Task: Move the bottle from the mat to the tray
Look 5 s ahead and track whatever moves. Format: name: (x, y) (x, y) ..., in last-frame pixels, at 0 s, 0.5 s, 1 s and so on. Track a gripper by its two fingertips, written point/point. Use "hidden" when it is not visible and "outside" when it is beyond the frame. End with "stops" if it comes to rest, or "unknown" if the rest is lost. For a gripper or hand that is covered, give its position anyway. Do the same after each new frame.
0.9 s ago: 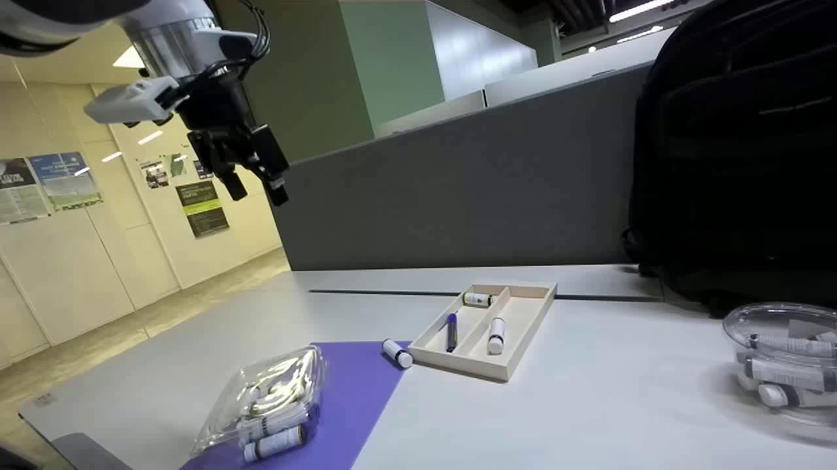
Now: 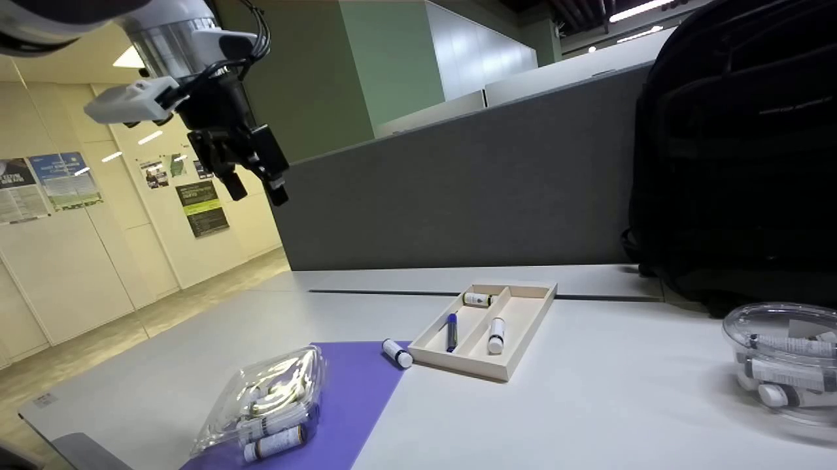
gripper: (282, 201)/(243, 196) (292, 202)/(252, 199) (339, 230)/(294, 239) (343, 262)/(295, 272) (357, 255)/(311, 273) (371, 277)/(327, 300) (382, 313)/(334, 332) (387, 323)/(340, 343) (410, 331)/(367, 352) (408, 331)/(369, 354) (398, 338)/(373, 354)

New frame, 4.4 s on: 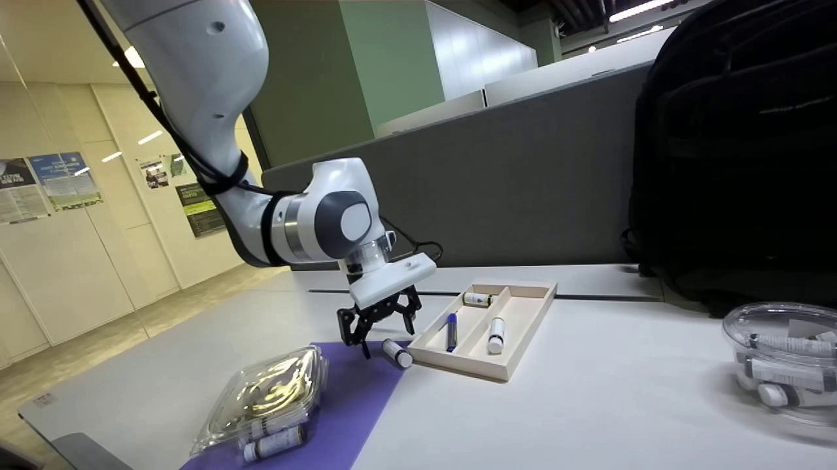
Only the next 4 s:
small white bottle: (398, 354) (399, 351) (401, 348) (406, 343) (421, 334) (436, 326) (440, 332) (446, 333) (450, 336)
gripper: (409, 332)/(370, 355) (399, 335)/(370, 353) (400, 348)/(388, 355) (404, 331)/(392, 337) (417, 309)/(406, 315) (432, 318)/(422, 325) (436, 322)/(423, 330) (439, 305)/(408, 323) (425, 271)/(385, 290)

